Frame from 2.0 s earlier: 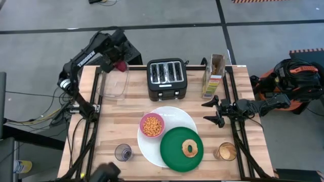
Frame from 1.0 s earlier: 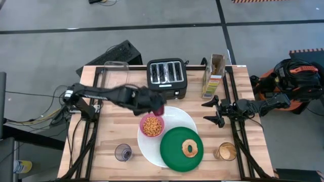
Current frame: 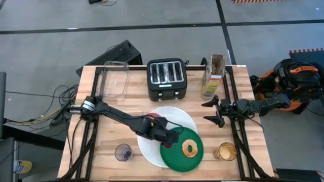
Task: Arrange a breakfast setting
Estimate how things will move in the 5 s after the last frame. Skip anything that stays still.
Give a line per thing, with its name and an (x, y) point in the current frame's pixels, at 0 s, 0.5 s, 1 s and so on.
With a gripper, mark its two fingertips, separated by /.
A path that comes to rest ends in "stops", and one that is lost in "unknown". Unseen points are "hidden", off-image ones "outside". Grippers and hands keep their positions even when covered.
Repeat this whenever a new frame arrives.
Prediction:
robot's left gripper: (166, 135)/(175, 137) (166, 140)/(175, 143) (165, 142)/(174, 145) (165, 140)/(176, 143) (165, 137)/(175, 139) (158, 127)/(168, 126) (145, 124)/(155, 118) (149, 122)/(157, 115) (144, 118)/(151, 111) (145, 113)/(153, 107) (140, 124)/(150, 123)

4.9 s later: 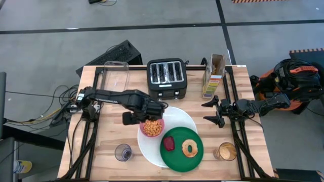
robot's left gripper: (141, 122)/(151, 121) (134, 137)/(143, 142) (121, 153)/(129, 161) (124, 154)/(130, 164) (125, 154)/(131, 164) (124, 155)/(130, 164) (127, 157)/(129, 161) (129, 157)/(129, 157) (128, 156)/(128, 156) stops

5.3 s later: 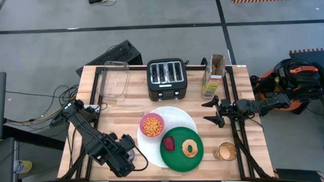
metal spoon: hidden hidden hidden (125, 145) (133, 143) hidden hidden hidden (137, 139) stops
robot's left gripper: (127, 156)/(127, 156) (125, 155)/(125, 155) (118, 146)/(118, 146) (117, 138)/(117, 138) (132, 140)/(132, 140) (138, 138)/(138, 138) (137, 132)/(137, 132) (134, 133)/(134, 133) (136, 141)/(136, 142) (132, 136)/(132, 136) (135, 137)/(135, 138)

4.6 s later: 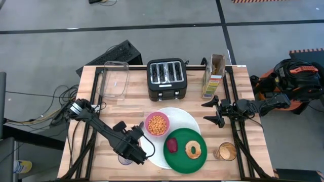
robot's left gripper: (132, 136)/(132, 136) (135, 137)/(135, 138) (135, 138)/(135, 138) (134, 139)/(134, 139) (136, 139)/(139, 141) (135, 134)/(137, 136) (136, 129)/(139, 131) (137, 120)/(140, 121) (127, 123)/(130, 123) (129, 125)/(131, 125) (127, 119)/(129, 120)

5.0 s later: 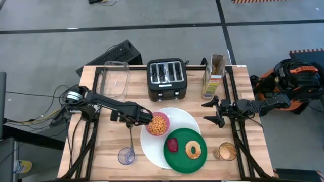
robot's left gripper: (127, 119)/(129, 120) (122, 124)/(125, 124) (124, 129)/(127, 128) (125, 130)/(128, 129) (125, 130)/(128, 130) (130, 129)/(132, 128) (133, 128)/(136, 128) (125, 125)/(128, 125) (111, 116)/(114, 117) (104, 118)/(107, 119) (113, 129)/(115, 130)

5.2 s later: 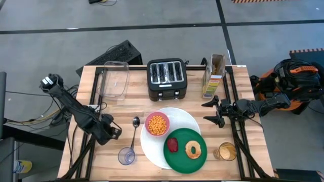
robot's left gripper: (114, 132)/(116, 133) (117, 132)/(119, 133) (109, 130)/(112, 131) (118, 128)/(120, 128) (116, 120)/(117, 120) (122, 125)/(122, 124) (122, 120)/(121, 120) stops

